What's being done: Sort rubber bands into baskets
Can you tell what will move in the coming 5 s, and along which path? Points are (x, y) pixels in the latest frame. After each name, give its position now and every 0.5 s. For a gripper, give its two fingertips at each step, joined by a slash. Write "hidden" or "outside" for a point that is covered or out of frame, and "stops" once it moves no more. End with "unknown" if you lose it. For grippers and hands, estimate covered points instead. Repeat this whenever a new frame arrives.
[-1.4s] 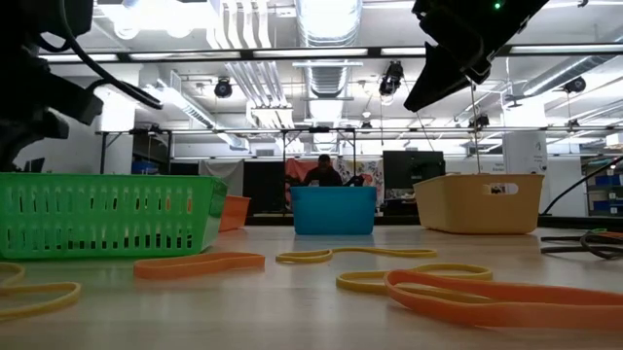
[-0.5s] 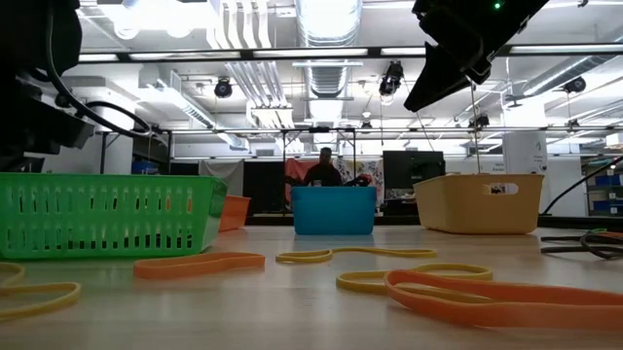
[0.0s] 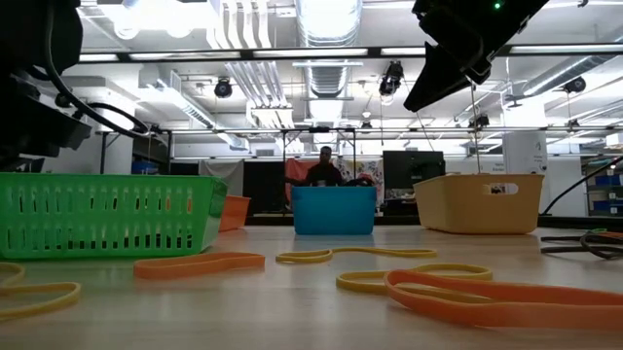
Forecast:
robot's left gripper: outside outside outside outside outside outside outside outside (61, 102)/(61, 102) outside (139, 22)/(139, 22)
robot's right gripper: (408, 107)/(412, 107) (408, 107)/(412, 108) (409, 108)/(412, 108) (412, 114)/(416, 115) (411, 114)/(414, 115) (406, 110)/(410, 111) (406, 110)/(410, 111) (406, 110)/(410, 111) (407, 110)/(410, 111) (409, 115)/(413, 116) (413, 120)/(415, 121)

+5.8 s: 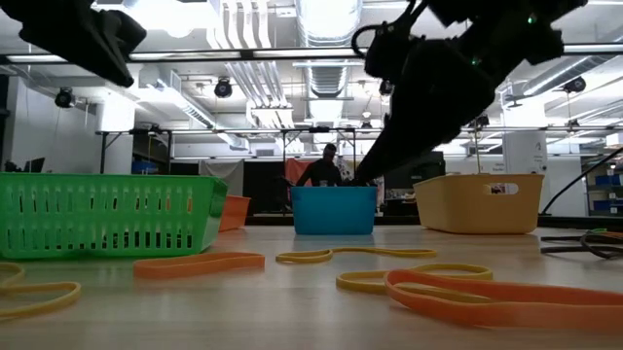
yellow rubber band: (354, 255) (354, 255) (354, 255) (341, 223) (331, 156) (332, 139) hidden hidden hidden hidden hidden
robot's left gripper: (128, 83)/(128, 83) (145, 60)/(145, 60) (147, 60)/(147, 60) (150, 61)/(150, 61) (151, 59)/(151, 59) (156, 57)/(156, 57) (156, 57)/(156, 57) (158, 58)/(158, 58) (183, 132)/(183, 132) (166, 203)/(166, 203) (171, 216)/(170, 217)
robot's right gripper: (359, 175)/(359, 178) (350, 237)/(349, 235) (365, 290)/(364, 289) (349, 220)/(349, 220) (333, 101)/(333, 101) (345, 127)/(345, 127) (340, 133)/(342, 133) (332, 114)/(340, 119) (357, 86)/(361, 92) (355, 104)/(359, 109) (355, 106)/(360, 112)

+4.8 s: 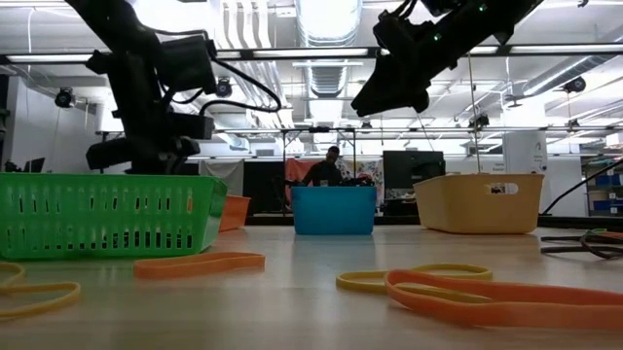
thin dark green rubber band: hidden hidden hidden hidden hidden hidden (259, 112) (324, 125) (426, 154) (441, 162) hidden
robot's left gripper: (171, 211)/(171, 211) (171, 227)/(166, 229) (167, 234)/(166, 234) (187, 179)/(187, 179) (224, 90)/(224, 90) (239, 104)/(239, 104) (246, 99)/(246, 99) (247, 111)/(243, 104) (246, 93)/(242, 83) (245, 92)/(240, 81) (221, 107)/(215, 96)
robot's right gripper: (355, 106)/(360, 112) (355, 106)/(360, 112) (355, 107)/(360, 112) (352, 104)/(356, 109) (286, 77)/(289, 79) (257, 104)/(261, 97) (262, 112)/(262, 111) (301, 125)/(301, 125) (442, 148)/(442, 148) (447, 159)/(450, 157) (442, 140)/(448, 138)

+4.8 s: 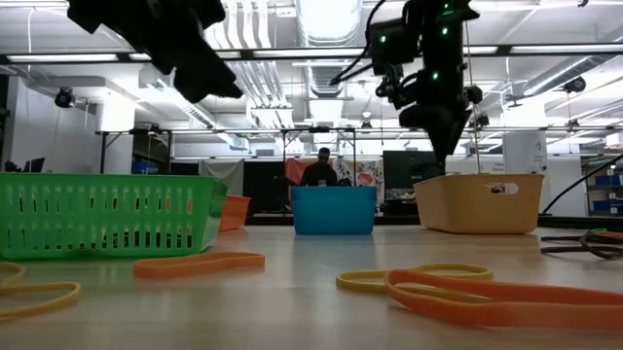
black rubber band: (588, 245) (588, 245) (588, 245) (588, 245) (586, 244) (422, 136) (282, 71) (236, 107) (191, 143) (159, 185) (129, 228)
robot's left gripper: (238, 93)/(232, 82) (206, 102)/(200, 94) (202, 87)/(194, 78) (204, 85)/(196, 76) (208, 82)/(200, 73) (209, 82)/(201, 73) (199, 13)/outside outside outside (187, 8)/outside (183, 23)/(174, 11)
robot's right gripper: (444, 156)/(450, 152) (449, 99)/(450, 106) (589, 148)/(592, 154) (614, 230)/(609, 221) (615, 258)/(613, 256) (431, 141)/(431, 141) (242, 40)/(242, 40) (201, 76)/(201, 76) (177, 119)/(179, 121) (198, 116)/(205, 123) (293, 176)/(290, 179)

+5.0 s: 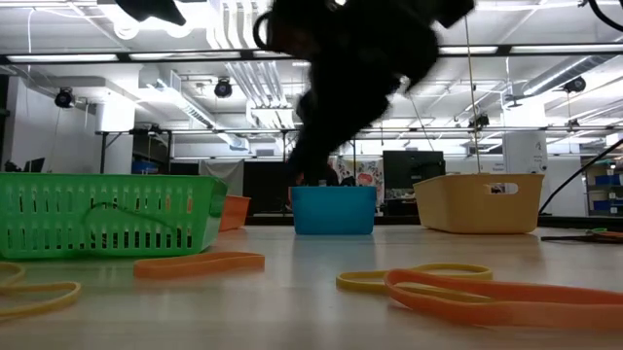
wide orange rubber band: (199, 265) (199, 265) (219, 262) (246, 214) (271, 29) (255, 30) (254, 31) (245, 45) (230, 73) (207, 166) hidden
robot's left gripper: (183, 23)/(174, 11) (185, 26)/(177, 15) (186, 20)/(177, 8) (185, 29)/(176, 18) (230, 17)/(221, 1) (246, 45)/(239, 23) (264, 40)/(253, 12) (255, 31)/(254, 30) (236, 74)/(236, 74) (213, 155)/(213, 155) (209, 187)/(209, 187)
robot's right gripper: (293, 176)/(290, 179) (240, 240)/(244, 235) (253, 305)/(254, 298) (301, 186)/(301, 186) (283, 20)/(283, 20) (275, 24)/(275, 24) (272, 17)/(272, 17) (271, 20)/(272, 20) (286, 22)/(292, 28) (312, 102)/(318, 99) (314, 114)/(319, 115)

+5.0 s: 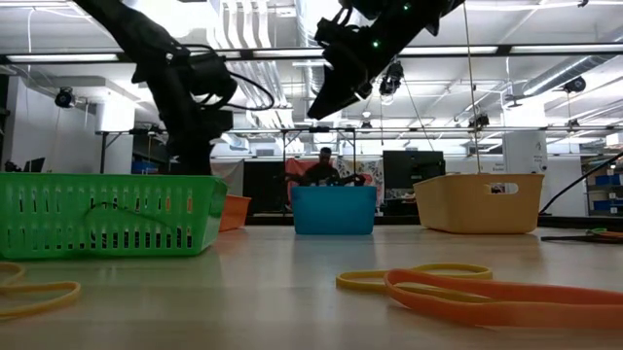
wide orange rubber band: hidden hidden hidden hidden hidden hidden hidden hidden (414, 111) (304, 42) (281, 28)
robot's left gripper: (209, 187)/(209, 187) (209, 182)/(213, 182) (244, 114)/(245, 111) (245, 54)/(242, 48) (251, 57)/(248, 51) (254, 60)/(252, 55) (256, 68)/(254, 63) (256, 68)/(253, 63) (267, 24)/(261, 13) (257, 39)/(246, 21) (277, 61)/(262, 35)
robot's right gripper: (314, 114)/(319, 115) (353, 122)/(356, 127) (441, 118)/(440, 129) (570, 157)/(584, 164) outside outside outside outside (385, 90)/(385, 90) (294, 34)/(294, 34) (278, 14)/(278, 14)

